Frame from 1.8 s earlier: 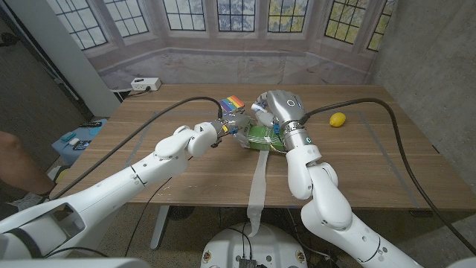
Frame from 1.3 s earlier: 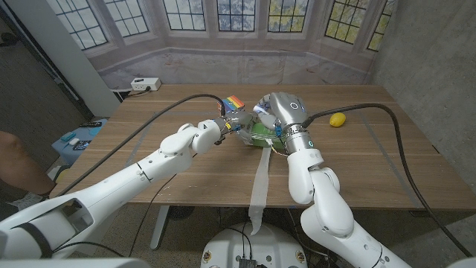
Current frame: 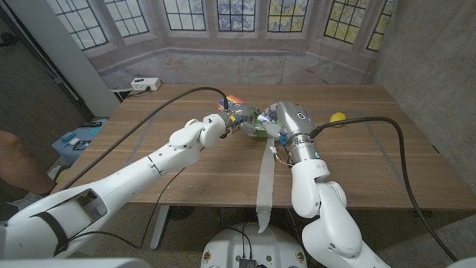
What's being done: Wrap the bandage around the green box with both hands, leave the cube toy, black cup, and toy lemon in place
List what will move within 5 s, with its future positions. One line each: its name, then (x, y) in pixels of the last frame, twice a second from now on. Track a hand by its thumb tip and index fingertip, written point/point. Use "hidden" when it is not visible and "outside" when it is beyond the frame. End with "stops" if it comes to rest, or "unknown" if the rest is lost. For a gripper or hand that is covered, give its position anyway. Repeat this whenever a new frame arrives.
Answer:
green box: (274, 126) (277, 122) (279, 119) (281, 116) (283, 113) (283, 110) (284, 108) (287, 106) (289, 106) (290, 108) (292, 109)
white bandage strip: (267, 168) (269, 166) (271, 163) (273, 161) (274, 159) (275, 157) (277, 155) (278, 154) stops
left robot hand: (254, 134)/(261, 113) (256, 131)/(263, 110) (258, 128)/(264, 107) (260, 125)/(266, 104) (262, 122)/(268, 102) (261, 119)/(267, 99) (262, 116)/(268, 96) (264, 114)/(269, 95) (266, 115)/(271, 95) stops
right robot hand: (260, 118)/(264, 114) (262, 125)/(267, 121) (264, 132)/(270, 128) (267, 139)/(274, 135) (269, 145)/(277, 141) (271, 149)/(279, 144) (273, 151)/(280, 147) (275, 152)/(282, 148) (276, 152)/(283, 148) stops

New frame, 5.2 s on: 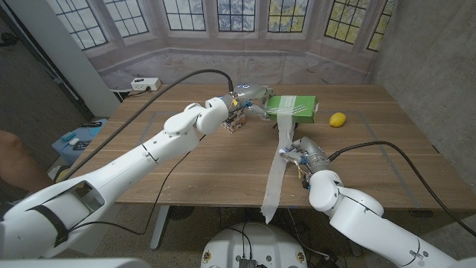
green box: (292, 109) (293, 109) (294, 109) (294, 112) (295, 115) (295, 118) (295, 118) (294, 119) (293, 121) (292, 124) (292, 127)
white bandage strip: (282, 154) (283, 154) (285, 153) (287, 151) (290, 150) (291, 149) (292, 147) (295, 146) (297, 145) stops
left robot hand: (269, 118)/(274, 96) (269, 118)/(275, 96) (270, 118)/(276, 96) (271, 121)/(277, 99) (271, 124)/(277, 102) (271, 127)/(277, 104) (270, 128)/(277, 105) (269, 129)/(277, 106) (268, 131)/(275, 108) (267, 133)/(274, 111) (266, 136)/(273, 115)
right robot hand: (280, 152)/(288, 148) (283, 151)/(290, 147) (286, 150)/(293, 147) (289, 148)/(295, 144) (291, 146)/(298, 141) (293, 143)/(299, 139) (295, 141)/(301, 136) (298, 139)/(303, 135) (302, 138)/(306, 133) (306, 136)/(309, 131) (307, 132)/(310, 128)

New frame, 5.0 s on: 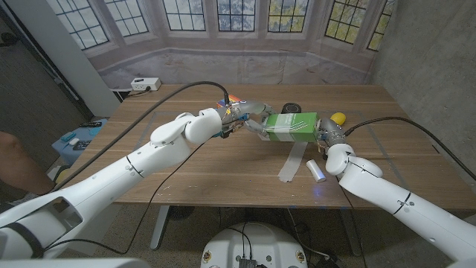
green box: (292, 127) (291, 130) (291, 134) (292, 138) (293, 140) (292, 140) (291, 139) (290, 141) stops
white bandage strip: (299, 143) (298, 141) (298, 140) (297, 138) (297, 137) (296, 135) (296, 134) (294, 132) (293, 129) (292, 126) (291, 125)
left robot hand: (266, 136)/(273, 115) (266, 138)/(271, 118) (266, 142)/(272, 120) (266, 144)/(274, 123) (267, 146)/(275, 125) (267, 147)/(274, 125) (265, 147)/(273, 125) (264, 147)/(272, 126) stops
right robot hand: (307, 132)/(310, 128) (307, 128)/(310, 123) (306, 125)/(309, 120) (305, 122)/(309, 117) (306, 120)/(309, 115) (306, 117)/(308, 112) (306, 116)/(308, 110) (305, 113)/(307, 107) (303, 110)/(306, 104) (302, 107)/(304, 101) (301, 105)/(303, 99)

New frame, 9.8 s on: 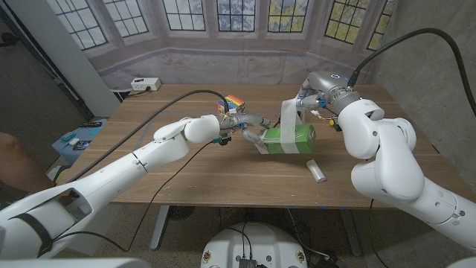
green box: (289, 139) (288, 136) (288, 133) (288, 130) (288, 127) (289, 124) (289, 121) (290, 118) (291, 116) stops
left robot hand: (264, 147)/(270, 127) (264, 144)/(270, 124) (265, 141)/(270, 122) (265, 138)/(271, 119) (266, 136)/(271, 116) (267, 133)/(272, 114) (269, 130)/(273, 111) (270, 128)/(273, 109) stops
right robot hand: (296, 103)/(298, 98) (294, 106)/(295, 100) (293, 109)/(295, 103) (292, 111)/(294, 105) (292, 113)/(294, 108) (291, 117)/(294, 111) (290, 121)/(294, 115) (290, 125)/(295, 119) (294, 131)/(300, 125) (299, 138)/(306, 133) (302, 143)/(309, 138)

